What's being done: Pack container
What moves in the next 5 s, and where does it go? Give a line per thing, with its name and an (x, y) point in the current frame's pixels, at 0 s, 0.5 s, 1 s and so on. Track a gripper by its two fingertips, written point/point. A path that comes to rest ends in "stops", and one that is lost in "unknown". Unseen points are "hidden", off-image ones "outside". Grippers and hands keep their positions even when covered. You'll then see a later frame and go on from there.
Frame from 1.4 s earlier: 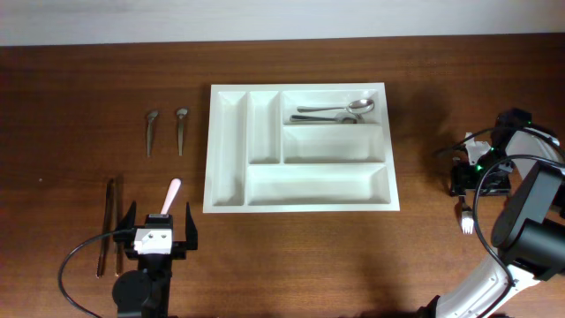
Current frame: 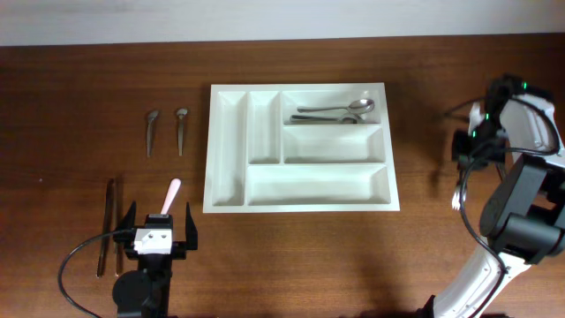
metal fork: (465, 169) (425, 155) (385, 142) (345, 129) (346, 147) (338, 145) (330, 143) (325, 141) stops
robot's right gripper: (461, 165)/(461, 165) (420, 114)/(421, 115) (360, 126)/(360, 126) (340, 131)/(340, 131) (342, 148)/(342, 148) (337, 123)/(341, 140) (366, 83)/(395, 112) (472, 129)/(521, 133) (510, 158)/(552, 162) (496, 191)/(539, 193) (488, 202)/(528, 199)

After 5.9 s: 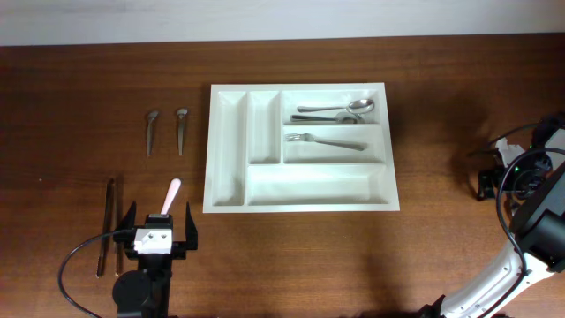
metal fork: (509, 193) (506, 193) (502, 193) (501, 193) (501, 193) (501, 193) (503, 188) (488, 126) (409, 96) (354, 106) (350, 125)
robot's right gripper: (481, 199)/(519, 198) (484, 194)/(515, 193) (497, 193)/(503, 193) (499, 194)/(504, 194) (499, 194)/(505, 194) (501, 194)/(502, 194) (502, 190)/(502, 190) (483, 122)/(484, 122) (391, 94)/(391, 94) (342, 104)/(342, 105) (345, 128)/(345, 128)

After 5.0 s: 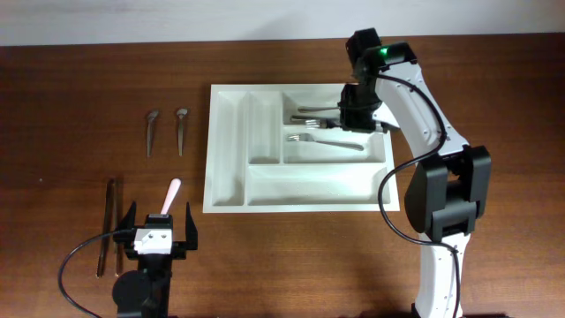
metal fork: (325, 141) (327, 144) (332, 149) (340, 152) stops
metal fork: (350, 125) (338, 139) (327, 148) stops
robot's left gripper: (136, 204)/(186, 204) (136, 204)/(186, 204) (136, 204)/(186, 204) (136, 204)/(186, 204) (136, 204)/(186, 204) (136, 204)/(186, 204) (136, 204)/(186, 204) (140, 203)/(189, 204) (96, 212)/(151, 203) (64, 194)/(118, 192) (88, 206)/(133, 204)
robot's right gripper: (345, 128)/(345, 128) (334, 138)/(334, 138) (334, 129)/(337, 146) (355, 99)/(387, 122) (469, 91)/(517, 106) (470, 122)/(518, 122) (462, 149)/(506, 148) (464, 143)/(509, 142) stops

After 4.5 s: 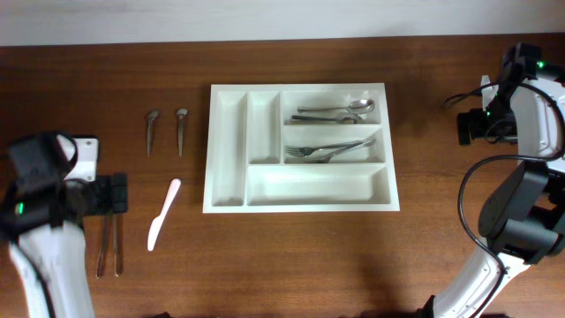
long metal tongs: (110, 227) (110, 227) (110, 227) (110, 227) (110, 227) (111, 225) (111, 222) (111, 220) (136, 172) (240, 157) (300, 173)
robot's left gripper: (64, 194)/(118, 192) (88, 206)/(133, 204) (103, 214)/(144, 207) (92, 221)/(133, 211) (95, 224)/(136, 216) (96, 221)/(136, 213) (108, 217)/(126, 214) (115, 215)/(117, 214) (136, 149)/(140, 149) (260, 145)/(262, 149) (320, 167)/(320, 171)

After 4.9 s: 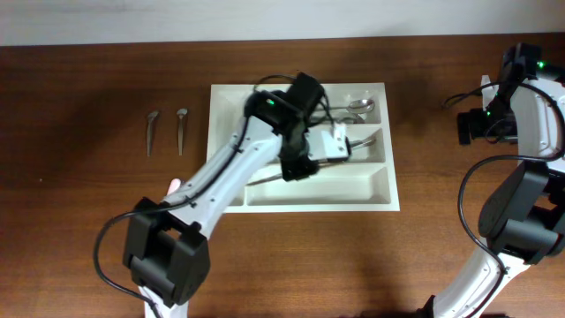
long metal tongs: (298, 171) (307, 179) (310, 184) (310, 189) stops
robot's left gripper: (311, 166)/(312, 171) (325, 172)/(325, 177) (323, 177)/(323, 186) (324, 171)/(324, 187) (331, 107)/(336, 138) (213, 81)/(247, 109) (133, 85)/(177, 92) (109, 95)/(152, 92) (125, 121)/(165, 120) (131, 134)/(169, 132) (129, 134)/(167, 132)

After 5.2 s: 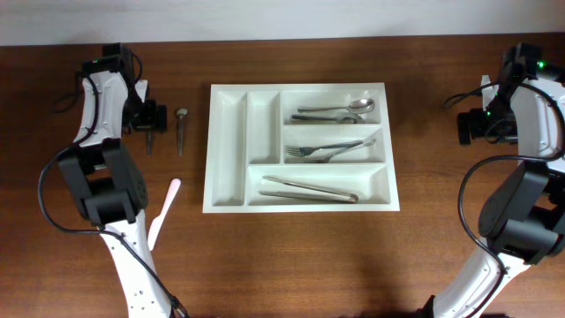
small metal spoon: (151, 133) (151, 133) (151, 133) (151, 133) (151, 133) (152, 121) (184, 116) (220, 119) (226, 127) (227, 136) (227, 136)
robot's left gripper: (124, 134)/(163, 132) (127, 136)/(165, 133) (133, 135)/(170, 132) (143, 133)/(161, 131) (152, 132)/(153, 132) (153, 119)/(153, 119) (185, 108)/(185, 108) (230, 118)/(230, 118) (227, 118)/(234, 117) (197, 109)/(230, 105) (139, 114)/(177, 108)

